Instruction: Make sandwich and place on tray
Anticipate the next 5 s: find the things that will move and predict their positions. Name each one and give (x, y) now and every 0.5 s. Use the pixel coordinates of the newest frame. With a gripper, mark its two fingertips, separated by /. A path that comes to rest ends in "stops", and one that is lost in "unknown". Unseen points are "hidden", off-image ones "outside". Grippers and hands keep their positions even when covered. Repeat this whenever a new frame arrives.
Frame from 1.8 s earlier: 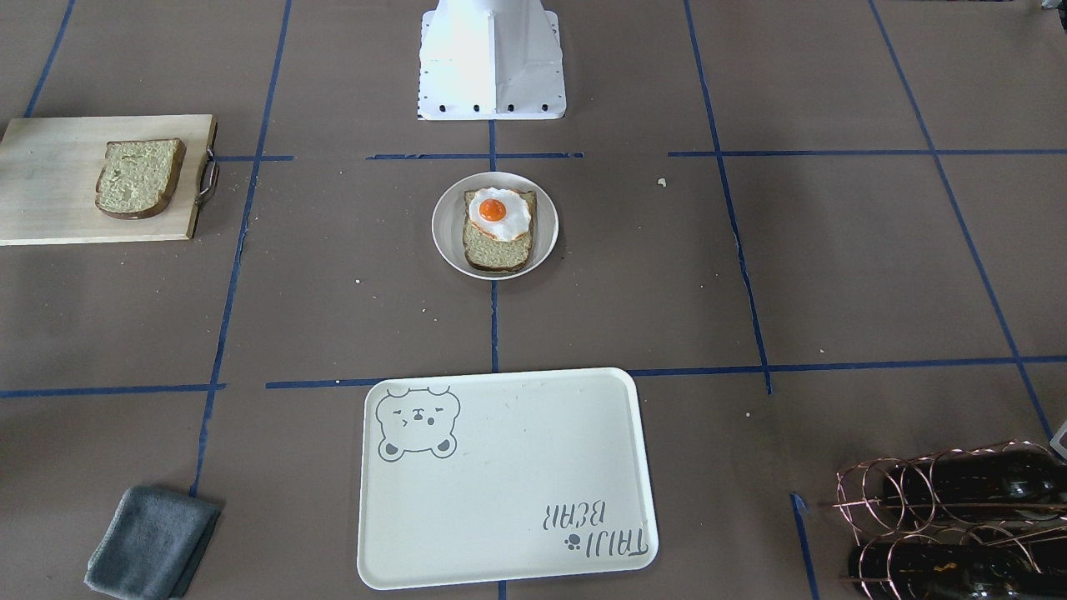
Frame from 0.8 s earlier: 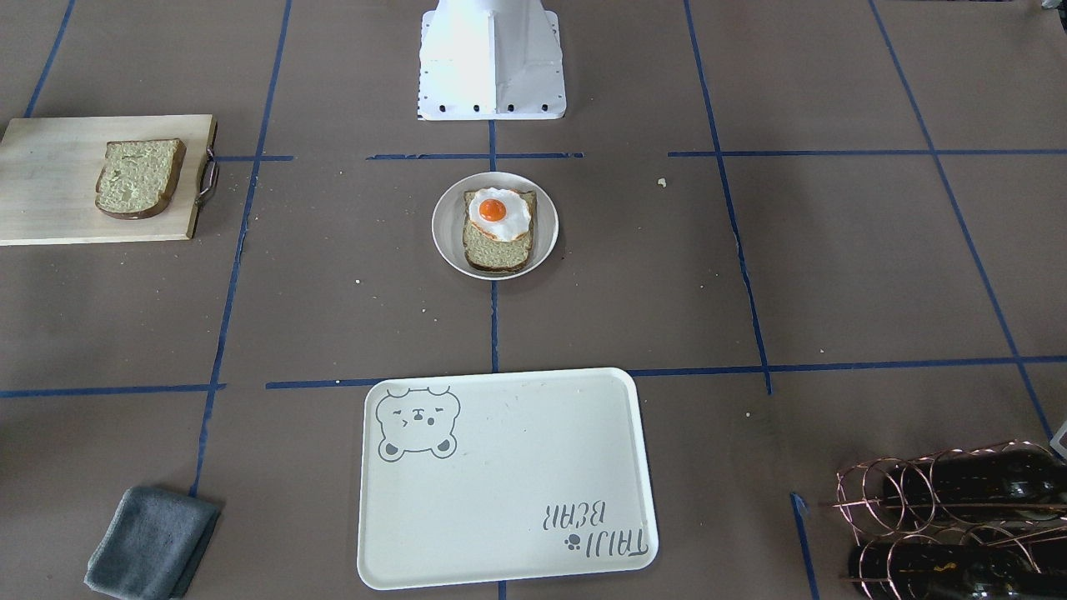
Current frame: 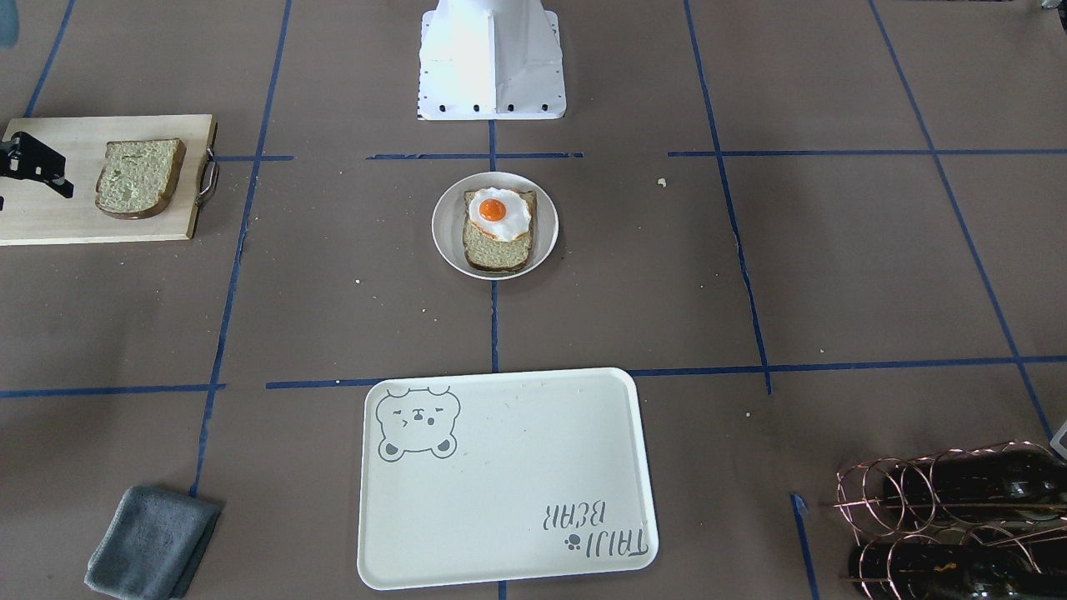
bread slice: (140, 177) (140, 177) (140, 177) (142, 176) (147, 175) (152, 174) (169, 168) (204, 154) (280, 166) (371, 188) (462, 211)
robot's right gripper: (70, 194)/(6, 206) (104, 175)/(47, 184) (121, 174)/(68, 183) (124, 180)/(93, 184) (121, 180)/(95, 184) (116, 178)/(111, 179) (129, 166)/(124, 167) (163, 148)/(159, 149) (266, 176)/(263, 177) (405, 212)/(401, 213) (456, 221)/(452, 222)

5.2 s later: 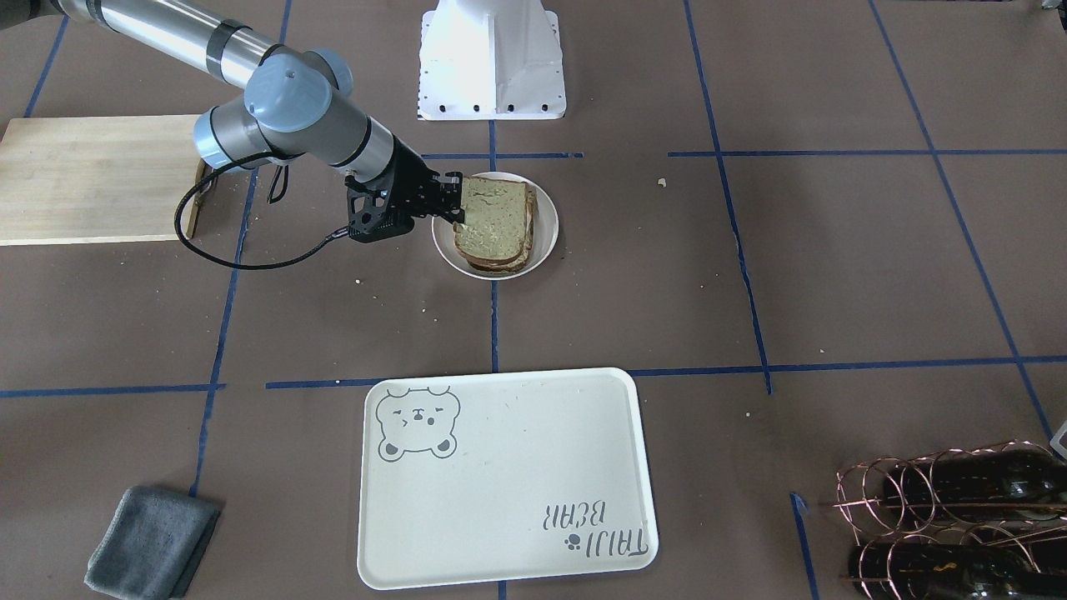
robot's left gripper: outside outside outside outside/(1030, 222) (892, 250)/(842, 231) (696, 225)/(665, 218) (590, 203)/(561, 199) (571, 214)/(546, 212) (560, 218)/(543, 216) (551, 224)/(538, 223) (543, 225)/(540, 224)
robot's right gripper: (461, 218)/(457, 219) (465, 215)/(462, 216) (468, 215)/(461, 217) (482, 211)/(445, 220) (467, 211)/(419, 224) (422, 230)/(375, 241) (407, 236)/(360, 245) stops

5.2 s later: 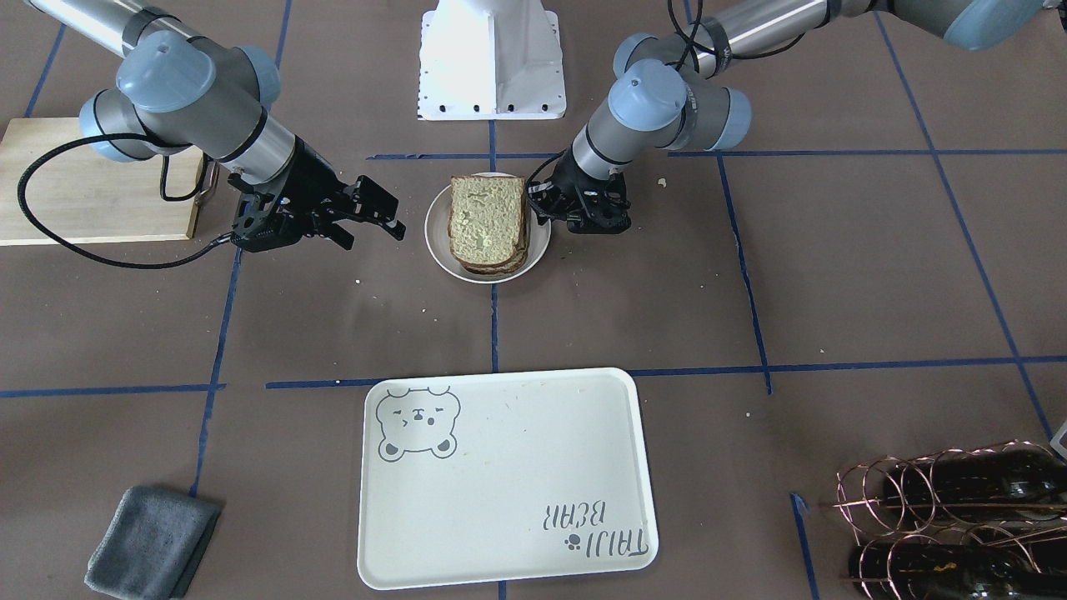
bread slice: (487, 222) (485, 283) (482, 410) (486, 440) (488, 464) (487, 475) stops
white round plate: (487, 228) (485, 286) (482, 410) (487, 440) (489, 462) stops
bread slice: (490, 232) (490, 291) (487, 415) (491, 443) (493, 464) stops
robot's left gripper: (539, 222)/(535, 222) (535, 253)/(532, 254) (525, 361)/(523, 363) (526, 405)/(524, 407) (526, 401)/(522, 406) (543, 383)/(534, 391) (684, 315)/(672, 315) (954, 269)/(939, 264) outside outside outside
robot's right gripper: (400, 236)/(353, 245) (320, 240)/(275, 247) (277, 249)/(231, 255) (274, 253)/(228, 259) (277, 257)/(230, 262) (262, 261)/(216, 266) (100, 287)/(38, 293) outside outside outside outside

